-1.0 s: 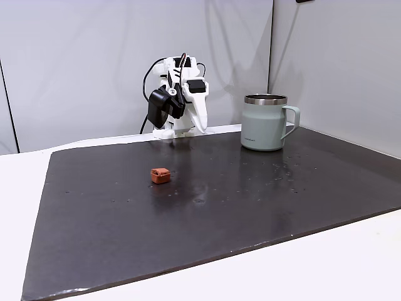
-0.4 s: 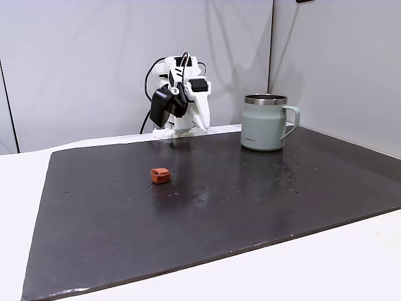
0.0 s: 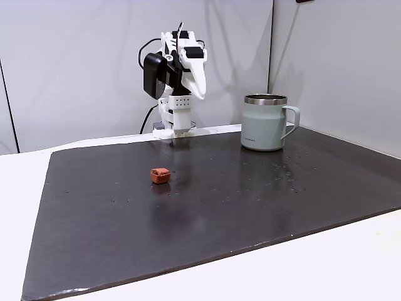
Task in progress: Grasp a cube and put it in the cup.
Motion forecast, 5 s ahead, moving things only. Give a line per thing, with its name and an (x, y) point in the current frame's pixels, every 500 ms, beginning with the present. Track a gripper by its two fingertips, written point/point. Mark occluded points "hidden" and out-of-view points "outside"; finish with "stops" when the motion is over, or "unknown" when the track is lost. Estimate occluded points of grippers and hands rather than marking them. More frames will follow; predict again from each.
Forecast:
small red-orange cube: (160, 176) (160, 176) (160, 176) (160, 176) (160, 176) (160, 176) (160, 176) (160, 176) (160, 175) (158, 175) (156, 166)
white robot gripper: (200, 98)/(203, 99) (185, 80)/(187, 80) (154, 100)/(154, 100) (156, 112)/(158, 113) (158, 125)/(161, 125) (158, 134)/(168, 136) (155, 146)/(173, 152) (152, 162)/(167, 172) (150, 169)/(164, 179) (152, 171)/(163, 181) (152, 164)/(162, 173)

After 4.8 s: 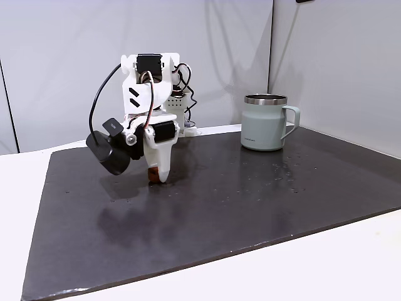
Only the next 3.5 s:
small red-orange cube: (157, 174) (154, 152) (162, 120) (196, 91) (235, 81) (256, 83) (260, 91) hidden
white robot gripper: (153, 172)/(163, 182) (151, 151)/(161, 160) (159, 119)/(169, 126) (192, 92)/(204, 96) (231, 83)/(244, 86) (251, 87)/(265, 88) (252, 90)/(269, 91) (253, 91)/(274, 91)

